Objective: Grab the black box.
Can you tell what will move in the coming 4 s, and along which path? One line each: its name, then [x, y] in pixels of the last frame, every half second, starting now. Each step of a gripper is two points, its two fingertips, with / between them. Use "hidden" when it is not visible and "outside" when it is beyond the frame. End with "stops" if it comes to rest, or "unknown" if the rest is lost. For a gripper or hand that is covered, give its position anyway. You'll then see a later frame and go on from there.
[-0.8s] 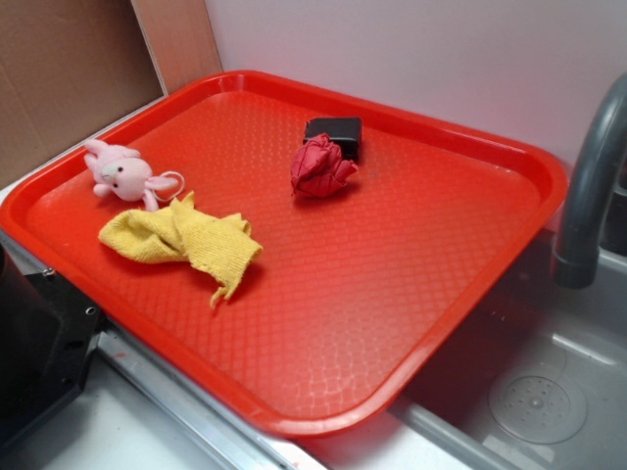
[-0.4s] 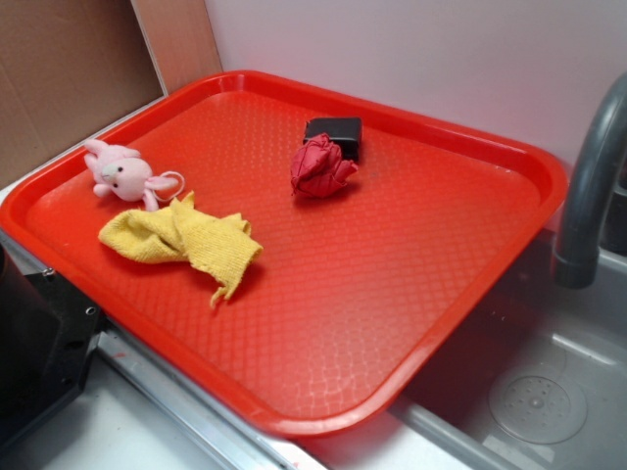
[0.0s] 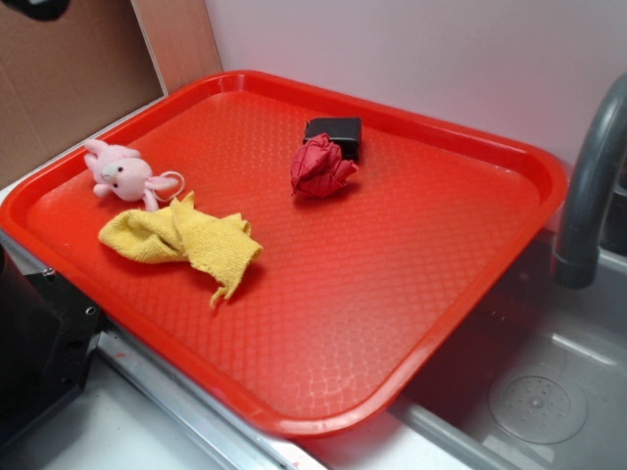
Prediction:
black box: [333, 139] [333, 139] [333, 139] [333, 139] [333, 140] [333, 140] [329, 141] [309, 131] [223, 68]
crumpled red paper ball: [321, 167] [321, 167] [321, 167] [307, 170] [284, 173] [261, 177] [235, 182] [213, 186] [211, 185]
robot's right gripper: outside/[57, 10] [110, 3]/[148, 30] [203, 31]/[233, 60] [283, 66]/[306, 102] [313, 97]/[331, 133] [338, 126]/[339, 158] [339, 136]/[336, 168] [318, 140]/[322, 175] [228, 68]/[258, 92]

